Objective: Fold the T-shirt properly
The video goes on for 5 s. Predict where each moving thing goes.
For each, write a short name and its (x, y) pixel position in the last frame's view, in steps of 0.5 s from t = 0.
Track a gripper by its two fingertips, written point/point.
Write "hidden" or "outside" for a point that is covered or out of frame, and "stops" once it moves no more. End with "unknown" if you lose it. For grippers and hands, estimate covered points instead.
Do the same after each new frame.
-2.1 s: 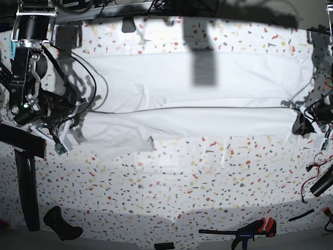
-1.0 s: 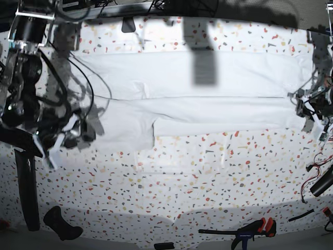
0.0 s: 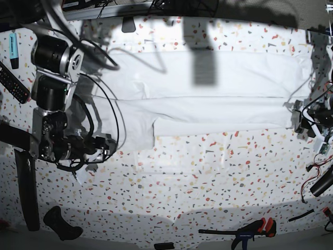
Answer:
robot's left gripper: (305, 133)/(294, 129) (305, 138)/(294, 133) (304, 132)/(291, 128) (300, 124)/(287, 121) (297, 128)/(291, 127) (294, 125)/(293, 125) (289, 136)/(289, 136) (288, 126)/(287, 126) stops
robot's right gripper: (111, 162)/(97, 161) (105, 161)/(104, 161) (106, 171)/(106, 171) (106, 171)/(106, 170) (106, 170)/(106, 170) (102, 182)/(102, 182) (87, 178)/(78, 178) (95, 178)/(84, 180) (119, 169)/(107, 170) (107, 168)/(94, 169) (111, 160)/(101, 159)

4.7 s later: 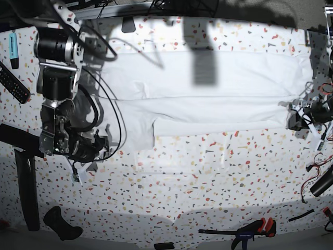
white T-shirt: (182, 94) (182, 94) (182, 94) (182, 94) (182, 93) (182, 93) (182, 92) (181, 90) (180, 86) (180, 82) (181, 81)
robot's left gripper: (287, 125)/(287, 125) (288, 125)/(287, 125) (287, 125)/(287, 125) (287, 128)/(286, 128) (279, 114)/(278, 114) (282, 102)/(281, 102) (292, 72)/(291, 72) (299, 72)/(298, 72) (305, 73)/(305, 73) stops
robot's right gripper: (108, 164)/(96, 164) (108, 156)/(107, 156) (110, 168)/(109, 168) (110, 163)/(109, 163) (96, 116)/(94, 117) (68, 93)/(67, 94) (68, 93)/(67, 93) (64, 90)/(63, 90) (64, 88)/(63, 89) (59, 70)/(58, 71) (69, 105)/(68, 106)

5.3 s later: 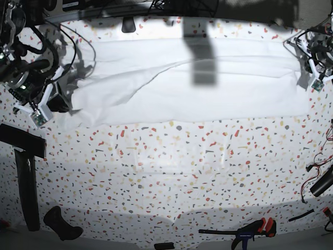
white T-shirt: (182, 80) (183, 80) (183, 80) (183, 80) (183, 80) (183, 80) (183, 80) (184, 85) (185, 93) (186, 109) (186, 111)
robot's left gripper: (307, 69)/(307, 68) (307, 68)/(307, 68) (307, 68)/(307, 68) (307, 68)/(307, 68) (326, 76)/(314, 71) outside (308, 104)/(293, 98) (289, 84)/(276, 82) (288, 84)/(276, 83) (287, 106)/(275, 106) (296, 113)/(283, 112)
robot's right gripper: (72, 118)/(71, 118) (83, 129)/(82, 130) (97, 146)/(96, 146) (99, 130)/(98, 131) (106, 145)/(93, 149) (122, 156)/(107, 164) (124, 129)/(110, 136) (137, 110)/(125, 117) (133, 127)/(120, 132) (131, 140)/(119, 144) (126, 151)/(113, 156)

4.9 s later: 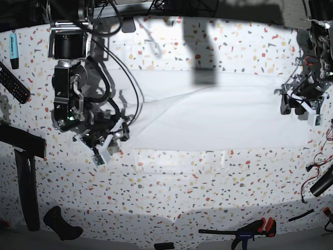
white T-shirt: (186, 111) (186, 111) (186, 111) (186, 111) (186, 111) (186, 111) (178, 112) (166, 114) (159, 113) stops
robot's left gripper: (293, 111)/(280, 110) (307, 128)/(294, 126) (317, 112)/(306, 113) (308, 110)/(298, 111) (297, 107)/(289, 109) (293, 109)/(292, 109) (286, 129)/(285, 129) (233, 134)/(232, 134) (212, 126)/(210, 125) (210, 128)/(208, 128) (207, 138)/(200, 138)
robot's right gripper: (128, 147)/(115, 152) (134, 157)/(120, 167) (141, 114)/(127, 127) (147, 79)/(132, 94) (147, 78)/(133, 93) (147, 77)/(133, 93) (152, 84)/(137, 100) (152, 84)/(137, 100) (153, 85)/(137, 101) (152, 85)/(137, 101) (146, 93)/(131, 109)

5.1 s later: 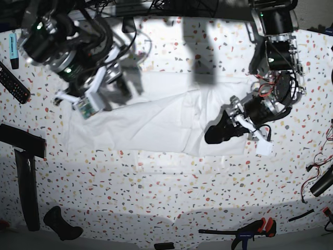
white T-shirt: (157, 113) (157, 113) (157, 113) (157, 113) (157, 113) (157, 113) (157, 113) (164, 116) (179, 120) (193, 124) (203, 125)
robot's left gripper: (211, 136)/(204, 135) (223, 129)/(214, 127) (223, 129)/(214, 128) (228, 128)/(218, 126) (232, 110)/(222, 108) (232, 110)/(222, 108) (232, 110)/(222, 108) (232, 109)/(222, 107) (232, 109)/(222, 107) (232, 109)/(222, 107) (226, 104)/(215, 100)
robot's right gripper: (131, 107)/(114, 120) (67, 134)/(40, 140) (73, 130)/(54, 129) (61, 130)/(43, 129) (76, 124)/(61, 122) (81, 123)/(68, 121) (93, 117)/(91, 117) (107, 132)/(106, 132) (165, 141)/(164, 142) (220, 139)/(219, 141) (226, 140)/(225, 142)

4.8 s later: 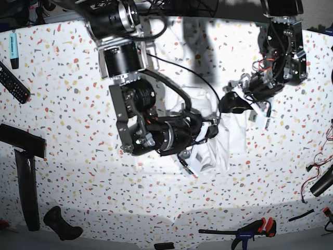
white T-shirt: (202, 126) (205, 124) (213, 125) (219, 124) (219, 124) (219, 124) (219, 124) (220, 126) (225, 137) (228, 144) (228, 144)
robot's left gripper: (225, 107)/(214, 104) (252, 121)/(240, 114) (264, 126)/(251, 120) (269, 129)/(255, 123) (248, 129)/(232, 120) (247, 129)/(232, 120) (216, 99)/(203, 91) (203, 81)/(192, 73) (257, 97)/(246, 89) (296, 149)/(284, 144) (251, 190)/(237, 188)
robot's right gripper: (227, 141)/(225, 142) (235, 137)/(230, 142) (259, 150)/(251, 157) (248, 178)/(235, 188) (235, 183)/(220, 194) (235, 194)/(219, 205) (247, 202)/(231, 214) (255, 201)/(241, 215) (247, 204)/(232, 218) (222, 212)/(206, 226) (163, 237)/(146, 246)

